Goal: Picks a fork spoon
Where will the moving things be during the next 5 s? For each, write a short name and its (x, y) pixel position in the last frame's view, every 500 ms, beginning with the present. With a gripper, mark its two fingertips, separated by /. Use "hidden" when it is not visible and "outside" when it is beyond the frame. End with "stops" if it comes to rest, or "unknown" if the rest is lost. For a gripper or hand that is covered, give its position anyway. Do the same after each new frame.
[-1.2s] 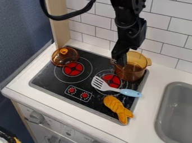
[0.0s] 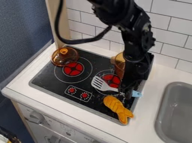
white slotted spatula with blue handle: (115, 87) (115, 88) (116, 85) (116, 81) (100, 71) (80, 59) (69, 55) (72, 62) (75, 70) (76, 72) (78, 72)
black robot gripper: (127, 99)/(131, 84) (127, 104)/(132, 88) (127, 101)/(131, 88) (128, 96)/(131, 87) (110, 87)/(115, 80) (87, 76)/(96, 70) (73, 72)/(83, 68) (71, 78)/(81, 76) (68, 84)/(79, 84) (67, 86)/(79, 85) (64, 85)/(84, 84)

